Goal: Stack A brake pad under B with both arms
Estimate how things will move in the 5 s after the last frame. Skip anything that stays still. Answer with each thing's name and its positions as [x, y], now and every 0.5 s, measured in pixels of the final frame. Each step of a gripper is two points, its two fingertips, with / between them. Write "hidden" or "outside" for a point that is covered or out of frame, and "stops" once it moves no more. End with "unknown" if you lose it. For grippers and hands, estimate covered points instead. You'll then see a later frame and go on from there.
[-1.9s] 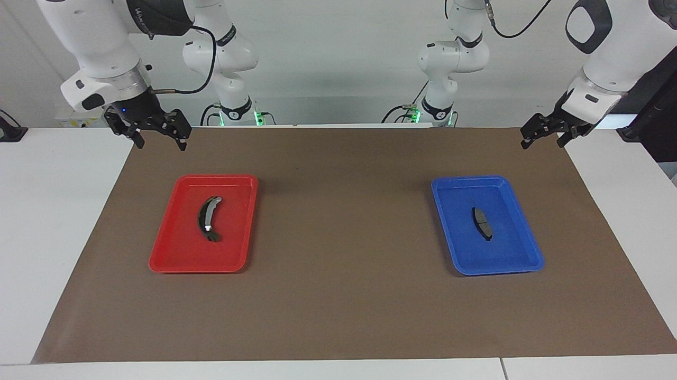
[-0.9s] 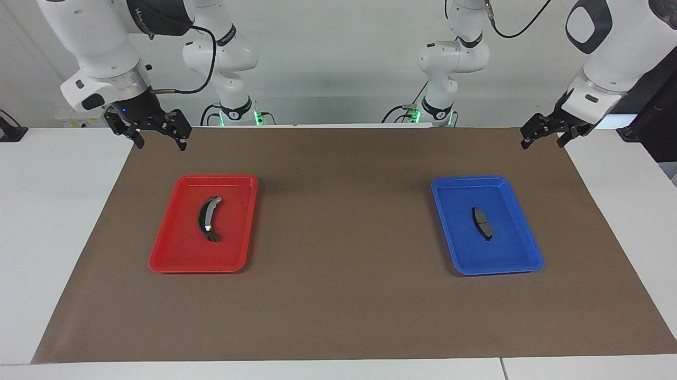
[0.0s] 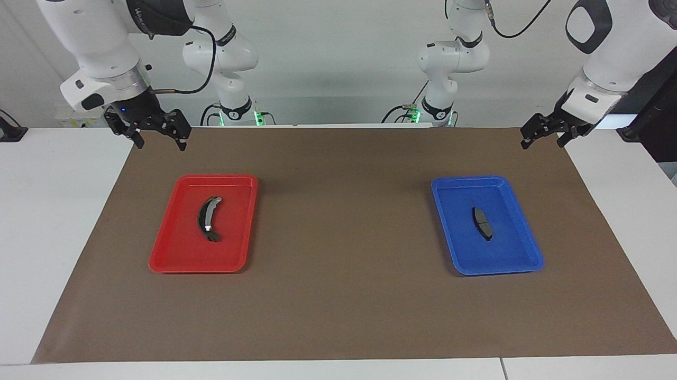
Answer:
small dark flat brake pad: [482, 223] [482, 223] [482, 223] [482, 223] [482, 223] [482, 223] [482, 223] [482, 223] [481, 220] [446, 217] [381, 218]
robot's left gripper: [528, 145]/[562, 143] [528, 145]/[562, 143] [527, 145]/[561, 143] [514, 162]/[547, 160] [501, 187]/[533, 186] [488, 206]/[518, 204] [472, 219]/[499, 218] [472, 224]/[492, 222] [477, 220]/[488, 219] [441, 216]/[453, 216] [374, 217]/[386, 216]
robot's right gripper: [142, 145]/[181, 148] [141, 146]/[180, 149] [140, 146]/[180, 149] [140, 146]/[180, 149] [141, 146]/[180, 149] [146, 155]/[184, 157] [159, 178]/[195, 179] [183, 213]/[214, 211] [185, 217]/[214, 215] [189, 217]/[217, 215] [198, 219]/[211, 218]

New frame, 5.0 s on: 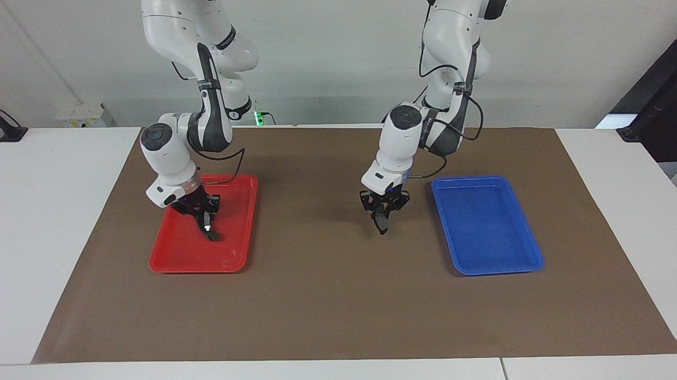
curved brake shoe with silver rib: [209, 218] [217, 215] [252, 209] [291, 206] [327, 212] [341, 219] stops
small dark flat brake pad: [381, 218] [356, 221] [351, 223] stops
robot's left gripper: [374, 217]/[386, 216] [343, 221]/[355, 221] [337, 223]/[364, 223] [404, 211]/[434, 208] [482, 200]/[512, 194] [519, 159]/[553, 155] [530, 144]/[564, 142] stops
robot's right gripper: [198, 219]/[211, 218] [203, 210]/[217, 210] [238, 202]/[252, 202] [271, 204]/[285, 204] [324, 207]/[337, 208] [330, 215]/[343, 217] stops

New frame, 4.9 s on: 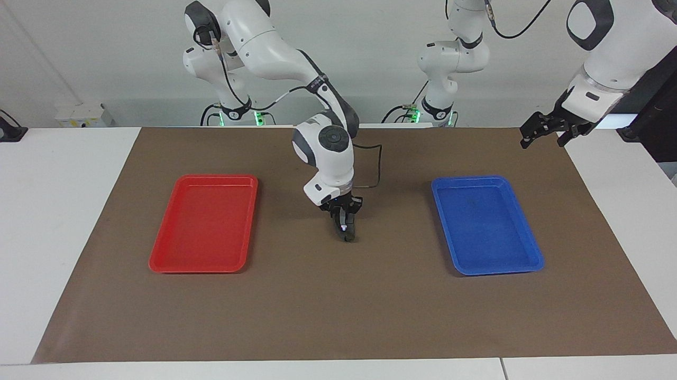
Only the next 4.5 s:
robot's right gripper: [333, 217]/[345, 218] [331, 217]/[351, 219] [323, 214]/[351, 218] [247, 211]/[280, 217] [192, 175]/[226, 185] [148, 135]/[185, 144] [132, 134]/[170, 140] [139, 131]/[175, 137] stops

